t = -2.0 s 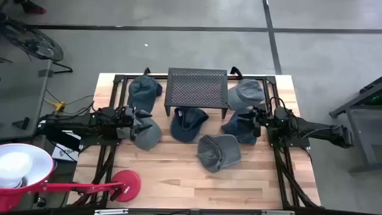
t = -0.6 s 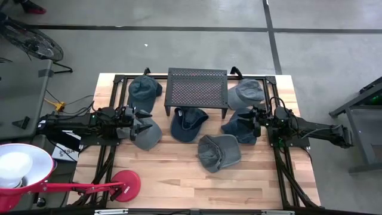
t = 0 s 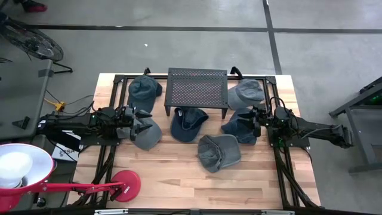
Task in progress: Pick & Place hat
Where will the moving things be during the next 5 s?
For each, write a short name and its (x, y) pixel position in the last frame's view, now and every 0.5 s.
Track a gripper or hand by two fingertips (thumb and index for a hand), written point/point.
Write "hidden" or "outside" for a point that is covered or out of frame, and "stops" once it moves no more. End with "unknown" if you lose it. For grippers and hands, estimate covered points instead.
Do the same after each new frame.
human hand: outside outside outside outside outside outside outside outside (127, 214)/(124, 209) (127, 205)/(124, 200) (128, 194)/(124, 189)
robot's left gripper: (152, 117)/(152, 126) (152, 117)/(152, 126) (153, 125)/(150, 134) (153, 125)/(151, 130) (151, 110)/(152, 114) (150, 101)/(153, 105) (153, 92)/(158, 97) (149, 85)/(156, 89) (146, 83)/(153, 86) (138, 76)/(150, 80) (139, 77)/(152, 79)

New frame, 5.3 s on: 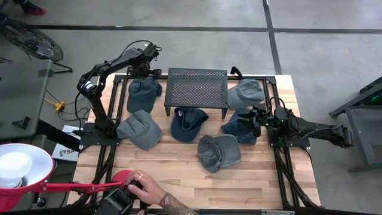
dark teal baseball cap: (143, 94) (143, 94) (143, 94) (143, 94) (143, 95) (144, 95) (145, 90) (144, 84) (146, 79) (160, 74) (174, 75)
human hand: (129, 187)/(125, 183) (129, 185)/(126, 182) (131, 186)/(128, 183) (132, 187)/(129, 184) (133, 188)/(130, 185) (125, 195)/(122, 190) (107, 207)/(101, 202) (93, 214)/(86, 212) outside outside outside
robot's left gripper: (140, 79)/(152, 79) (139, 78)/(150, 79) (140, 80)/(147, 80) (141, 84)/(151, 83) (144, 85)/(147, 85) (146, 83)/(146, 83) (142, 77)/(142, 77) (136, 71)/(136, 71) (142, 69)/(142, 69) (152, 63)/(152, 63) (169, 61)/(169, 61)

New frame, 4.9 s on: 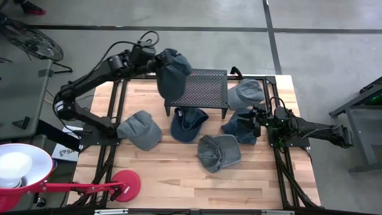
dark teal baseball cap: (173, 74) (177, 81) (179, 82) (181, 82) (183, 83) (185, 83) (185, 83) (183, 82) stops
robot's left gripper: (167, 61)/(167, 61) (177, 65)/(177, 65) (183, 64)/(183, 64) (180, 63)/(180, 63) (183, 63)/(183, 63) (189, 72)/(193, 72) (185, 71)/(190, 72) (180, 69)/(185, 69) (178, 63)/(183, 64) (164, 81)/(167, 85) (159, 90)/(163, 93)

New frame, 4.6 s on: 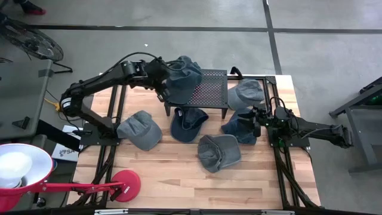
robot's left gripper: (161, 82)/(164, 87) (157, 90)/(161, 92) (158, 90)/(162, 90) (160, 89)/(163, 90) (162, 90)/(165, 90) (165, 93)/(167, 93) (167, 93)/(169, 93) (174, 96)/(174, 99) (173, 98)/(174, 104) stops

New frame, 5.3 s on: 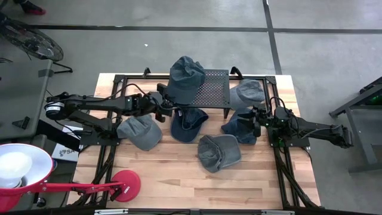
robot's left gripper: (174, 97)/(174, 102) (174, 99)/(174, 102) (172, 95)/(172, 96) (171, 85)/(171, 85) (177, 86)/(177, 86) (178, 95)/(178, 95) (183, 102)/(183, 102) (182, 104)/(182, 104) stops

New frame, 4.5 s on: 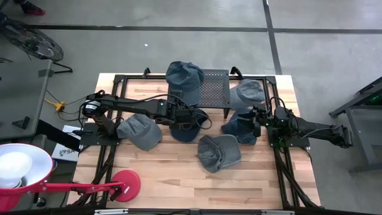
robot's left gripper: (181, 105)/(181, 105) (181, 104)/(181, 106) (181, 102)/(181, 108) (156, 102)/(160, 108) (144, 118)/(149, 122) (141, 126)/(147, 129) (153, 138)/(158, 141) (158, 136)/(164, 138) (152, 140)/(159, 144) (143, 134)/(150, 139) (126, 117)/(135, 116)

